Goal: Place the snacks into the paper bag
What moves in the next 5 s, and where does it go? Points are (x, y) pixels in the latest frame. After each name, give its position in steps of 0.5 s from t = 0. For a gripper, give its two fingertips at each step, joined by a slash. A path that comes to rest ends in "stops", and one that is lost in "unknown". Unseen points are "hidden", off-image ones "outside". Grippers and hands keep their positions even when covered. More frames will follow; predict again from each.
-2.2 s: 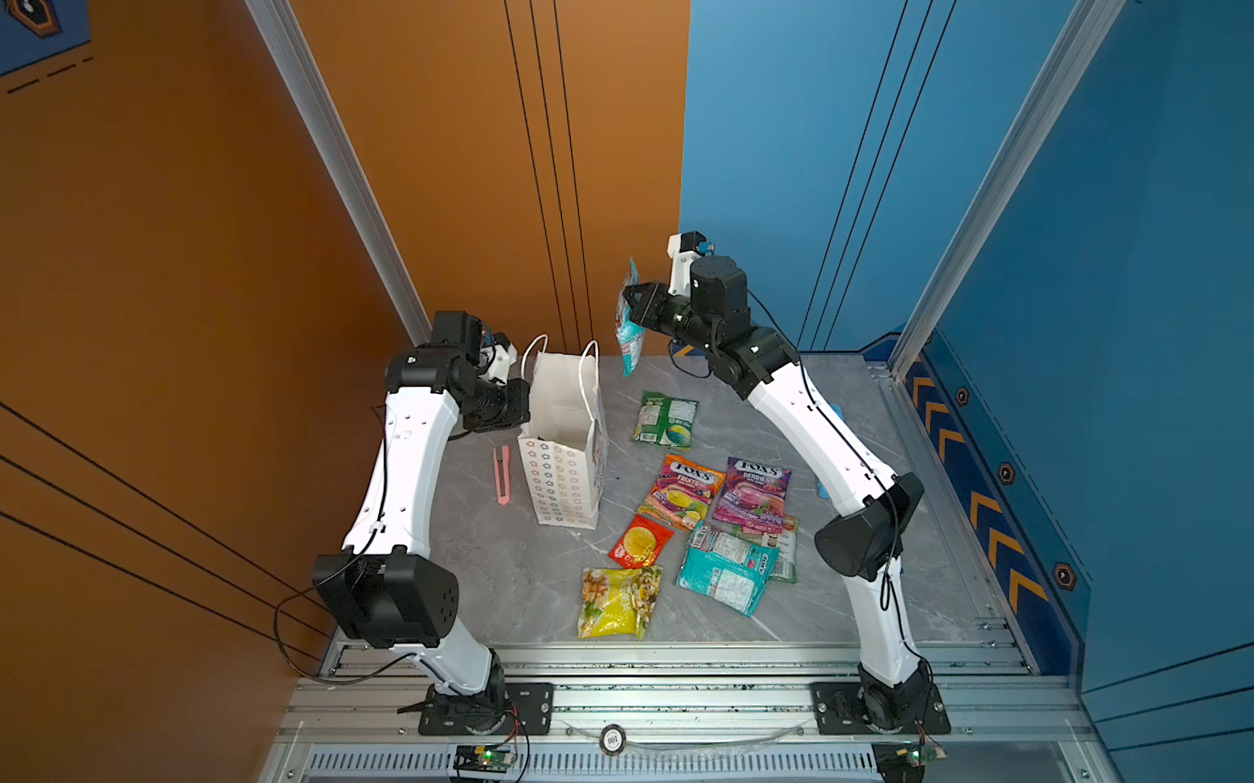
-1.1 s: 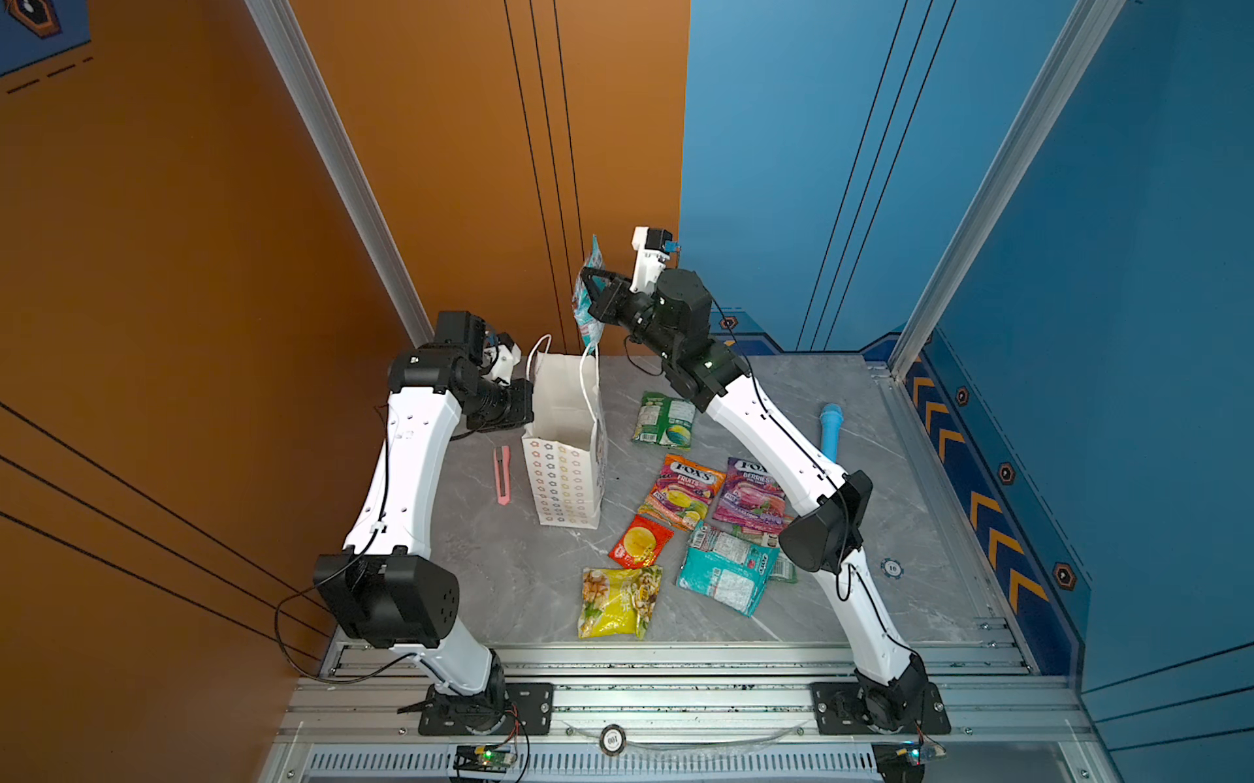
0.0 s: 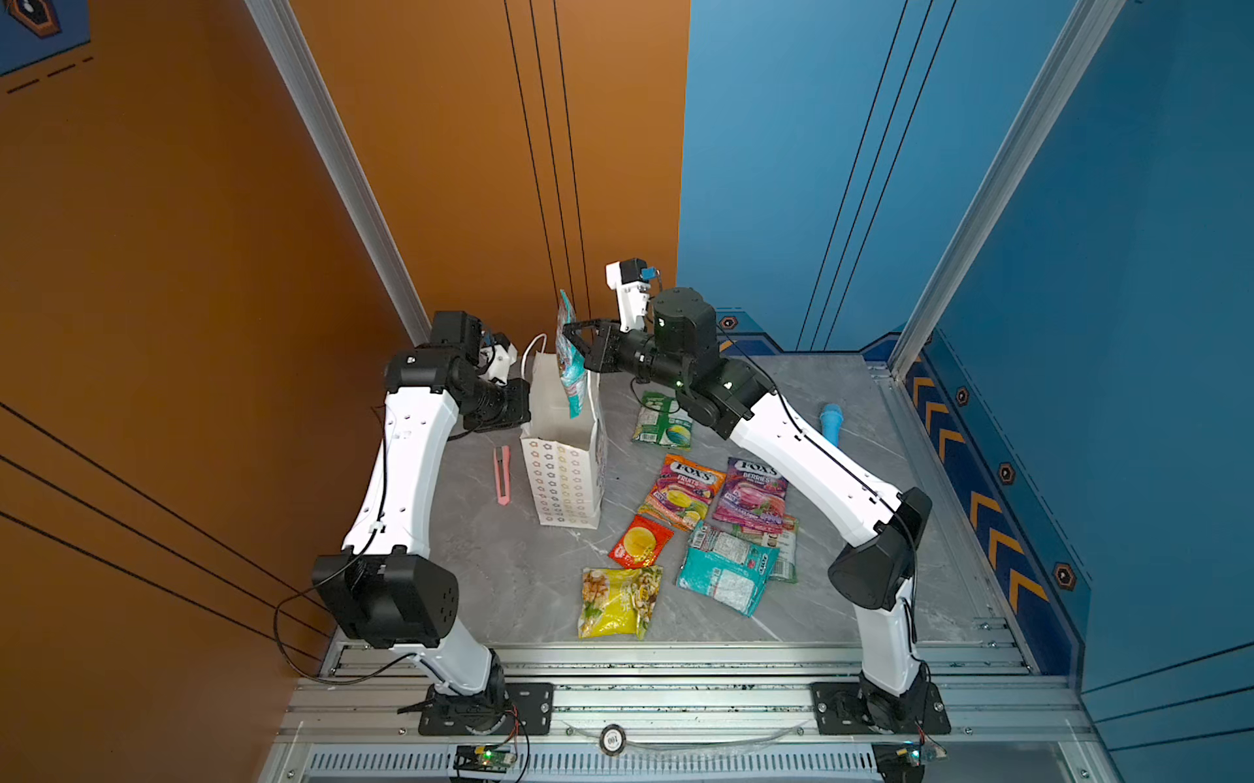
light blue snack packet: (570, 354) (545, 384) (548, 448) stops
teal snack packet: (727, 568) (727, 568) (727, 568) (727, 568) (727, 568) (727, 568) (727, 568) (727, 568) (724, 560) (728, 531) (709, 471)
robot's right gripper: (565, 329)/(565, 329) (540, 360)/(541, 360) (548, 347)/(565, 349) (642, 311)/(659, 316) (716, 407)/(734, 416) (770, 475)/(802, 494) (773, 527)/(794, 543) (765, 571)/(779, 584) (760, 574)/(761, 575) (745, 517)/(746, 518) (718, 450)/(718, 450)

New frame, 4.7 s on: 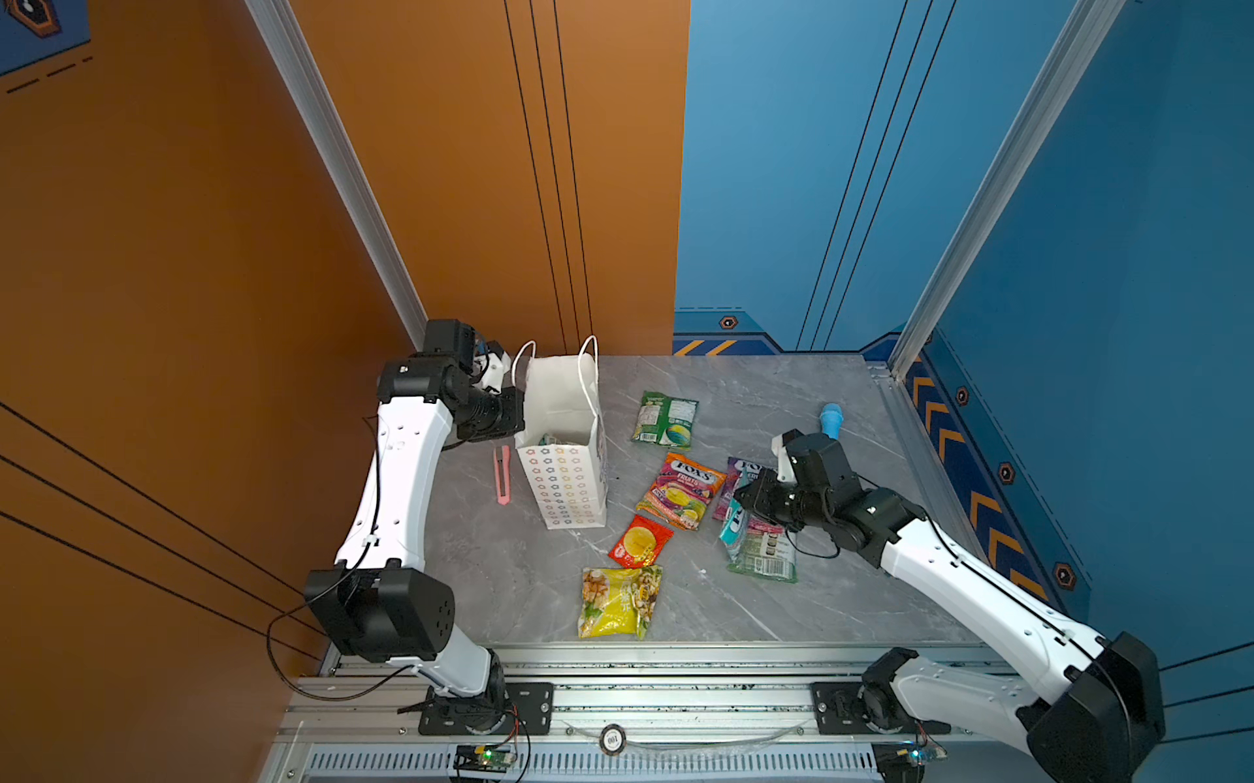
teal snack packet: (737, 515) (690, 442) (659, 392) (628, 342) (612, 304) (592, 301) (574, 315) (565, 343) (556, 370) (557, 387) (559, 399)
robot's right gripper: (735, 495)/(736, 496) (699, 424)/(700, 425) (653, 346)/(654, 346) (628, 312)/(629, 312) (616, 281)/(617, 282) (597, 272)/(598, 272) (574, 293)/(574, 293) (564, 312)/(565, 312) (554, 353)/(554, 353) (557, 365)/(558, 366) (555, 386)/(555, 386)

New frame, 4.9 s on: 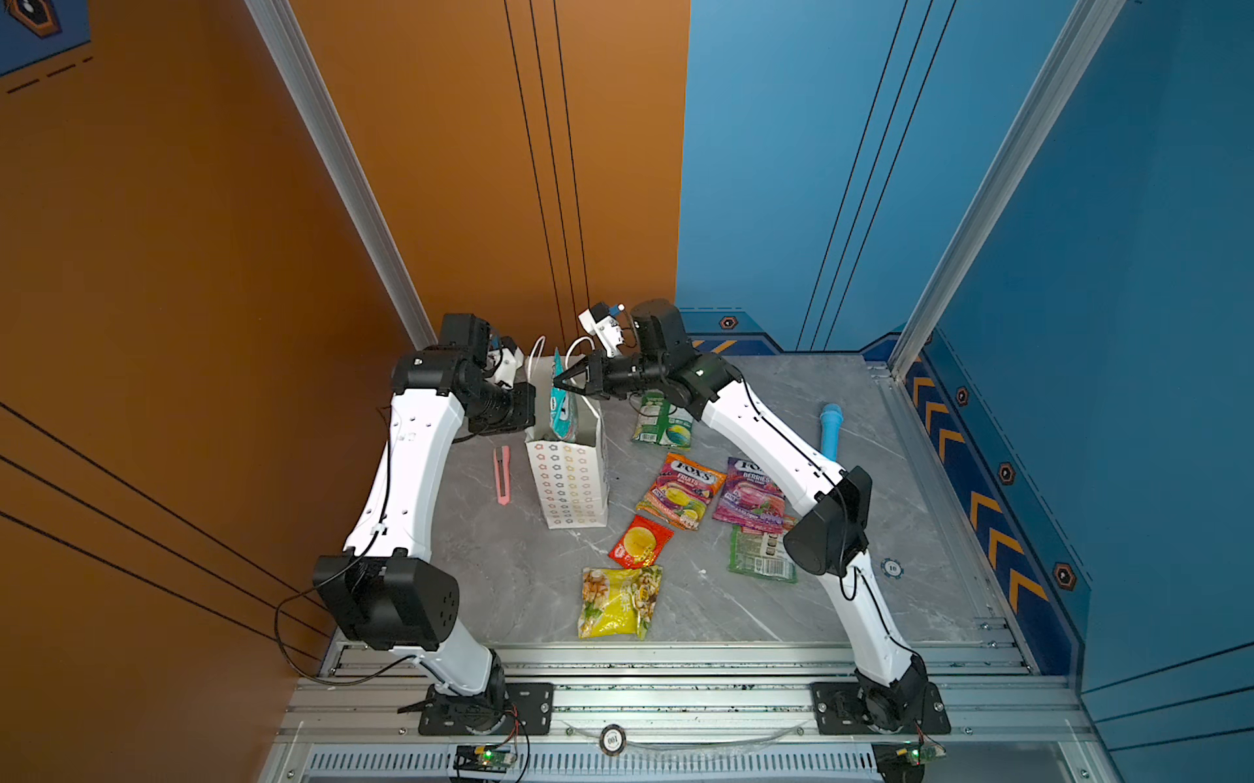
teal snack packet: (560, 397) (555, 407) (589, 435) stops
purple Fox's candy packet: (752, 495) (752, 495) (752, 495) (752, 495) (752, 495) (752, 495) (752, 495) (752, 495) (750, 494) (743, 474) (729, 405)
robot's right gripper: (556, 383)/(556, 383) (551, 393)/(554, 394) (606, 350)/(621, 356) (702, 385)/(718, 393) (761, 459)/(786, 477) (767, 472)/(792, 492) (764, 480)/(784, 497) (767, 480)/(787, 496) (767, 488)/(781, 500) (764, 473)/(765, 474) (735, 396)/(736, 397)

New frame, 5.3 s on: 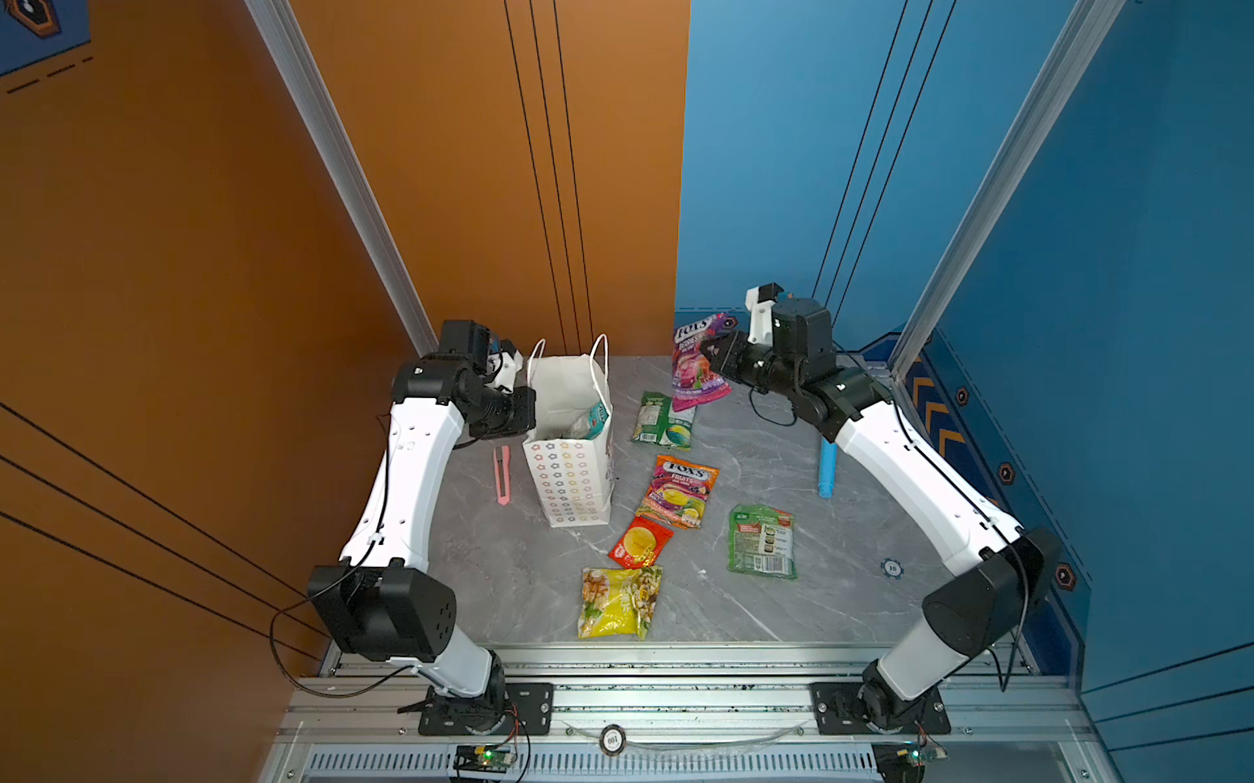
purple Fox's candy packet: (701, 360) (619, 290) (572, 307) (578, 341) (582, 374) (564, 384) (558, 407) (558, 425) stops
robot's right gripper: (702, 346)/(704, 347) (628, 276)/(630, 276) (581, 294)/(582, 294) (578, 327)/(580, 327) (578, 359)/(579, 359) (561, 366)/(562, 366) (550, 373)/(558, 375) (591, 346)/(608, 353) (698, 403)/(720, 412) (712, 476)/(739, 490) (698, 482)/(721, 497)

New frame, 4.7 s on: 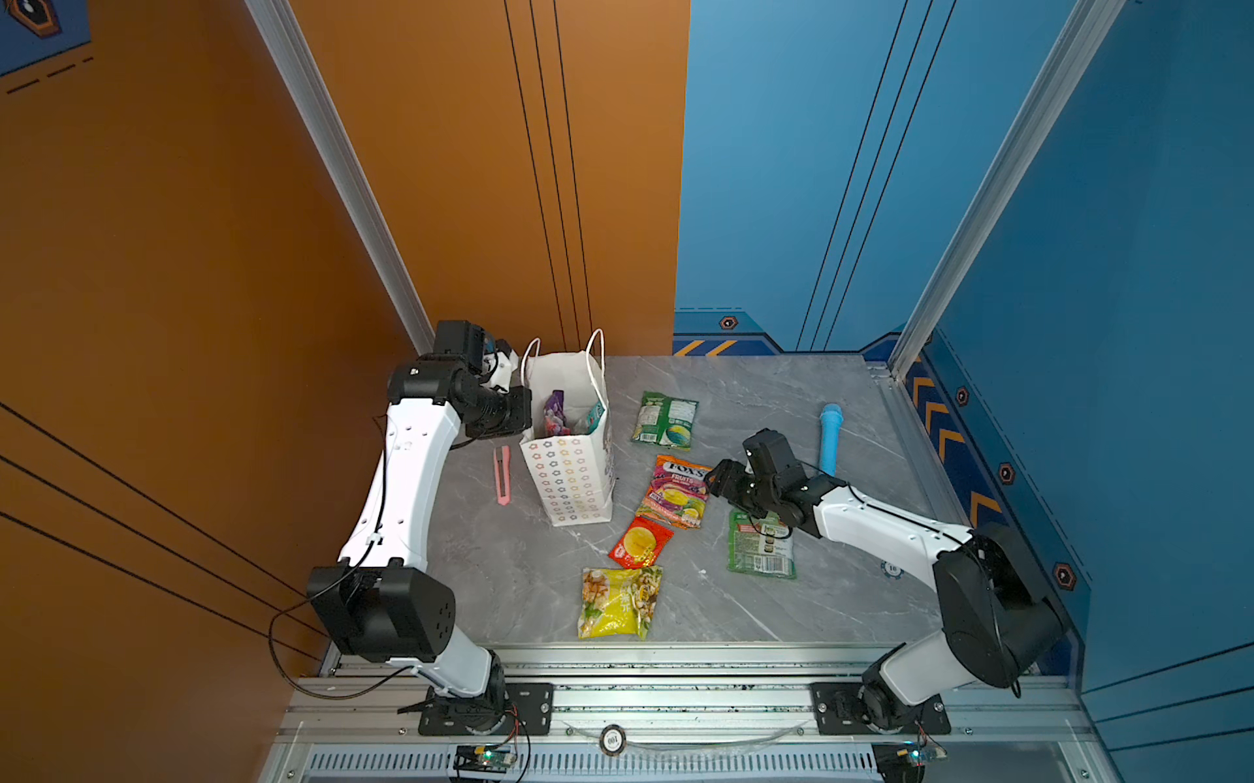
orange Fox's candy packet: (678, 491) (678, 491) (678, 491) (680, 486) (683, 477) (678, 427) (667, 368) (635, 306) (583, 286) (569, 334) (575, 368)
robot's right gripper: (706, 479)/(731, 493) (695, 487)/(716, 502) (691, 493)/(708, 505) (692, 492)/(698, 496) (692, 477)/(695, 479) (691, 425)/(694, 426) (677, 366)/(681, 368) (648, 303)/(652, 304) (590, 285)/(594, 286) (573, 333)/(578, 333) (581, 376)/(585, 375)

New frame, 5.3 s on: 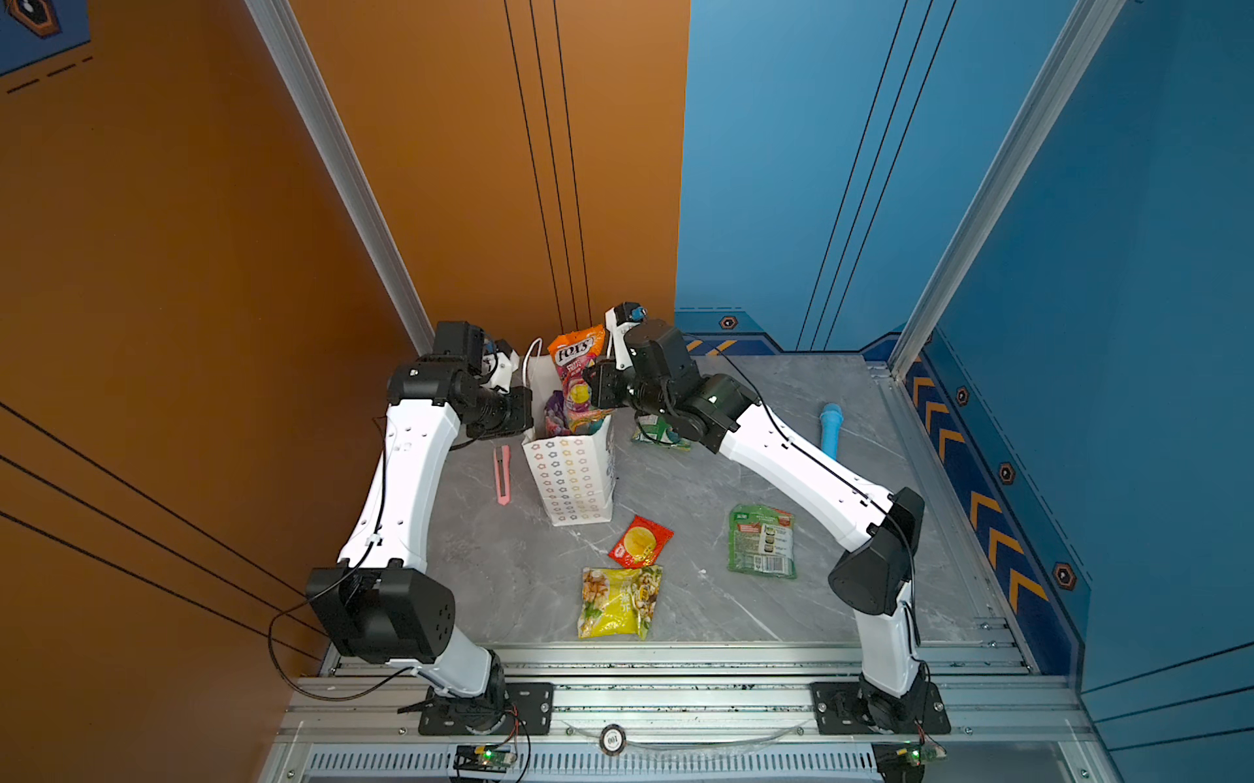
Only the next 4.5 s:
orange Fox's candy packet: (582, 378) (570, 384) (561, 397) (562, 442) stops
robot's right gripper: (586, 374)/(590, 374) (575, 380)/(579, 380) (561, 387)/(565, 387) (579, 376)/(595, 380) (636, 380)/(652, 385) (699, 447)/(715, 455) (692, 440)/(725, 455) (683, 426)/(706, 437) (682, 420)/(700, 430) (676, 419)/(693, 428)

